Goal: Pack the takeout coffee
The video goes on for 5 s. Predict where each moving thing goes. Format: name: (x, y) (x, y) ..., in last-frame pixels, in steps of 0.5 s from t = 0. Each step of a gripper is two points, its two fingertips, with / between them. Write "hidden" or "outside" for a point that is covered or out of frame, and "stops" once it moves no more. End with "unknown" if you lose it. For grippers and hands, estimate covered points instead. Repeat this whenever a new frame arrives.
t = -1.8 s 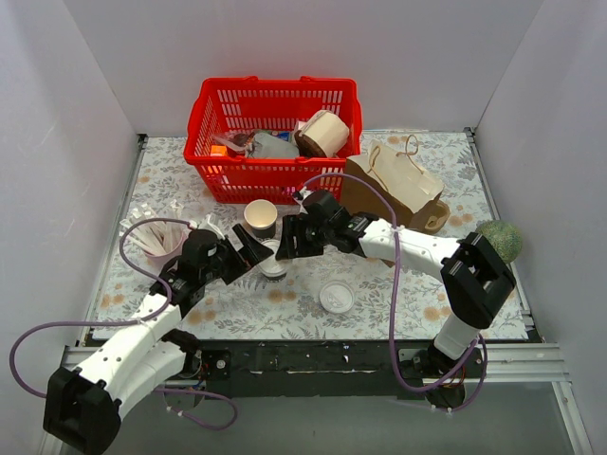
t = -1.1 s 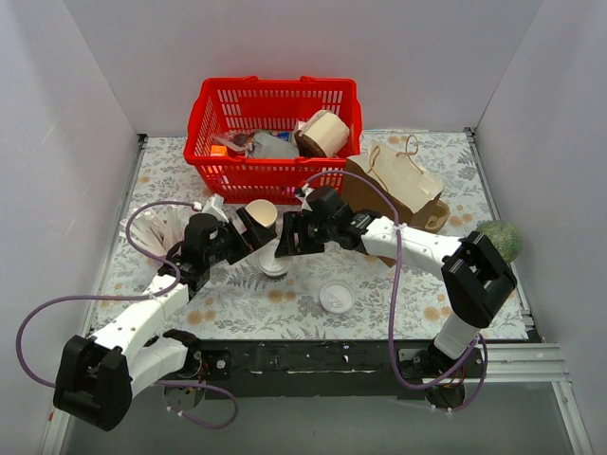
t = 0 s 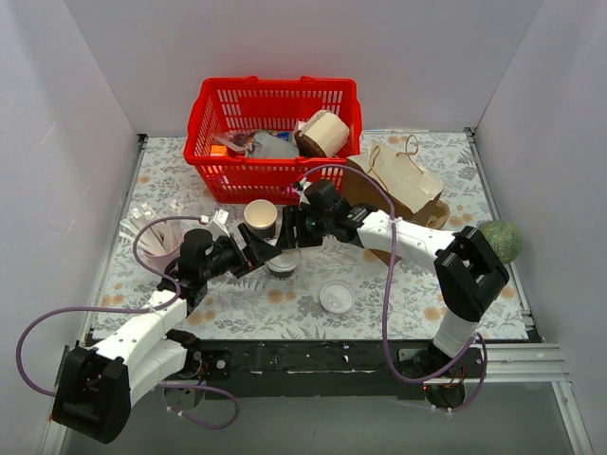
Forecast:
robot's right gripper: (276, 247)/(292, 245) (277, 244)/(291, 242) (276, 245)/(290, 243) (277, 245)/(292, 244) (281, 240)/(299, 239) (290, 249)/(304, 249) (295, 250)/(299, 251) (297, 251)/(297, 251) (295, 251)/(295, 251) (295, 248)/(295, 248) (298, 252)/(298, 252)

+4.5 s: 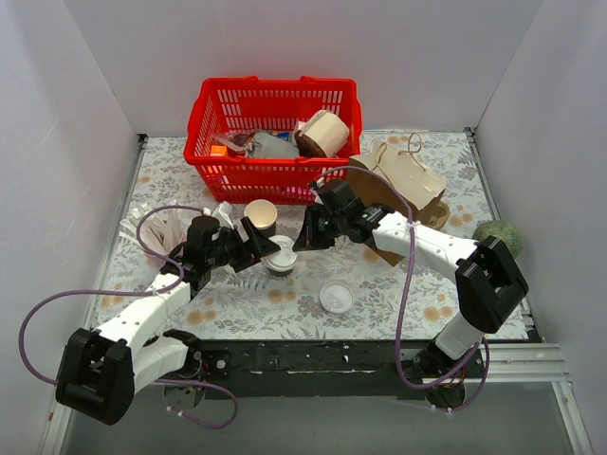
robot's right gripper: (295, 247)/(295, 247) (298, 252)/(298, 252) (297, 251)/(299, 252) (293, 248)/(297, 249) (295, 248)/(303, 249) (297, 241)/(313, 242) (300, 253)/(315, 257) (294, 247)/(306, 252) (297, 253)/(311, 257) (292, 252)/(305, 255) (296, 251)/(305, 253)

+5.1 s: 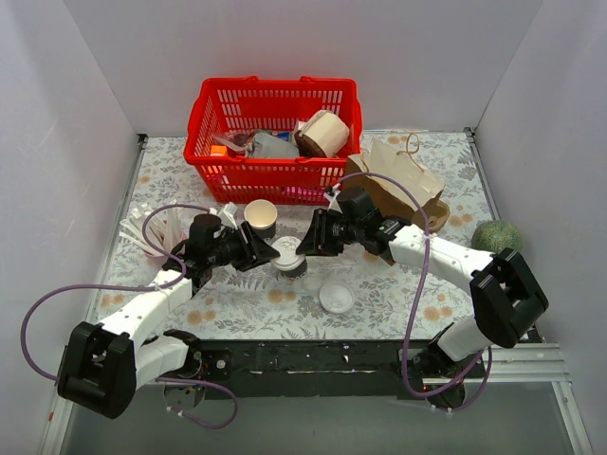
robot's left gripper: (271, 258)/(279, 253) (271, 258)/(280, 252) (271, 257)/(281, 250) (266, 239)/(276, 232) (266, 245)/(277, 238) (273, 246)/(283, 240) (277, 246)/(287, 240) (278, 245)/(287, 239) (278, 244)/(287, 238) (275, 244)/(285, 238) (273, 248)/(283, 241)
robot's right gripper: (297, 250)/(304, 252) (302, 249)/(305, 249) (298, 248)/(309, 249) (301, 248)/(313, 249) (303, 234)/(315, 235) (299, 239)/(311, 239) (297, 241)/(309, 241) stops

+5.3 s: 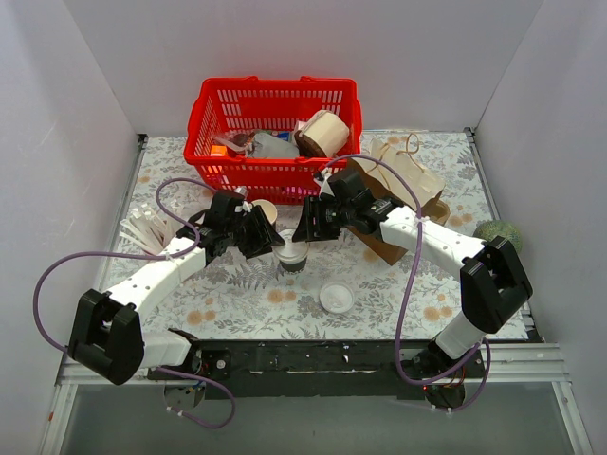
dark coffee cup with white lid: (292, 250) (292, 252) (292, 253) (295, 254) (296, 255) (297, 254) (301, 252) (305, 249) stops
robot's left gripper: (272, 249)/(284, 242) (271, 249)/(283, 242) (272, 249)/(284, 243) (277, 251)/(288, 245) (280, 250)/(291, 245) (277, 251)/(290, 245) (279, 251)/(291, 244) (282, 249)/(295, 243) stops
robot's right gripper: (293, 238)/(306, 238) (294, 233)/(310, 232) (294, 238)/(314, 237) (295, 245)/(311, 245) (298, 246)/(311, 246) (294, 241)/(312, 240) (299, 240)/(318, 240) (304, 235)/(326, 234) (311, 234)/(324, 233) (310, 237)/(324, 236) (309, 240)/(322, 239)

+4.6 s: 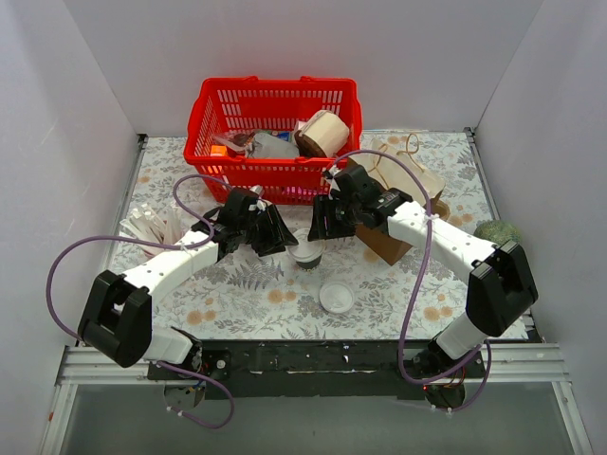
robot's left gripper: (285, 248)/(297, 242) (288, 249)/(298, 243) (290, 247)/(299, 242) (287, 245)/(297, 240) (289, 240)/(299, 235) (291, 242)/(301, 237) (290, 245)/(301, 240) (292, 237)/(303, 232) stops
robot's right gripper: (309, 238)/(324, 236) (310, 240)/(320, 240) (311, 240)/(319, 240) (309, 240)/(316, 240) (312, 237)/(320, 237) (313, 237)/(322, 237) (312, 241)/(322, 241) (312, 236)/(322, 236) (311, 234)/(322, 234) (310, 234)/(324, 233) (308, 222)/(325, 221)

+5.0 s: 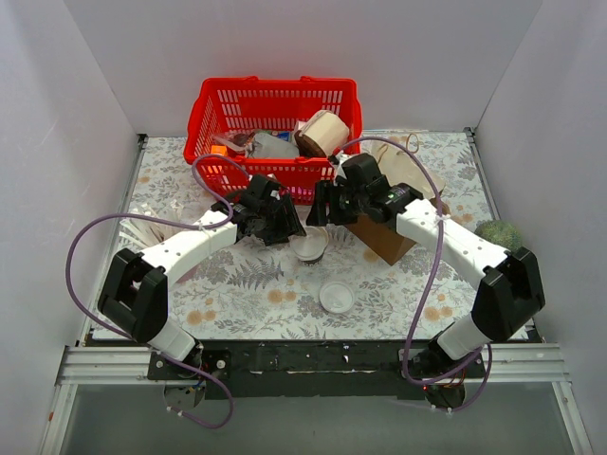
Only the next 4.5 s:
robot's right gripper: (308, 221)/(326, 220) (309, 233)/(328, 225) (311, 232)/(327, 226) (315, 231)/(326, 227) (319, 229)/(326, 227) (321, 229)/(327, 227) (320, 229)/(330, 225) (317, 223)/(327, 218) (318, 221)/(326, 217) (323, 223)/(325, 222)

